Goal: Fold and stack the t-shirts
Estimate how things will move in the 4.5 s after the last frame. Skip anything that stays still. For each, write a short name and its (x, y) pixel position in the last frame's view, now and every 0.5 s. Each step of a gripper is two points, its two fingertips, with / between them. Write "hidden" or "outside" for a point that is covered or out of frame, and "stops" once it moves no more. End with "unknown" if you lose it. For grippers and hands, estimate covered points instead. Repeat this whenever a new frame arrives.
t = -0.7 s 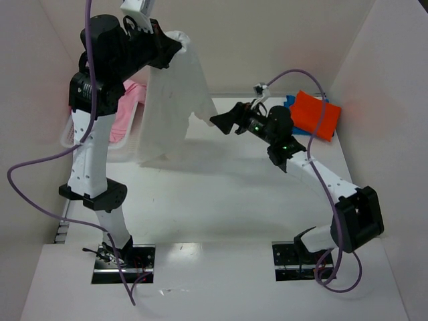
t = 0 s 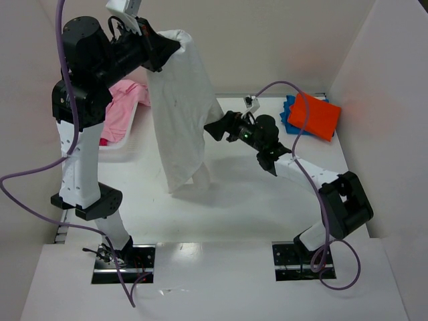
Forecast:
white t-shirt: (183, 108) (198, 114) (212, 123) (224, 139) (235, 154) (242, 164) (242, 164) (238, 161) (222, 152) (206, 148)
robot's left gripper: (178, 42)/(178, 42) (180, 46)/(180, 46) (171, 102)/(190, 106) (188, 84)/(204, 100) (222, 108)/(222, 125) (225, 108)/(218, 125) (221, 118)/(221, 118) (207, 80)/(207, 80) (180, 67)/(180, 67) (172, 65)/(172, 65)
robot's right gripper: (205, 126)/(218, 124) (219, 108)/(219, 108) (268, 53)/(268, 53) (237, 80)/(237, 80) (227, 96)/(227, 96) (221, 111)/(221, 111) (222, 110)/(222, 110) (229, 124)/(247, 117) (234, 143)/(253, 145) (231, 151)/(249, 155)

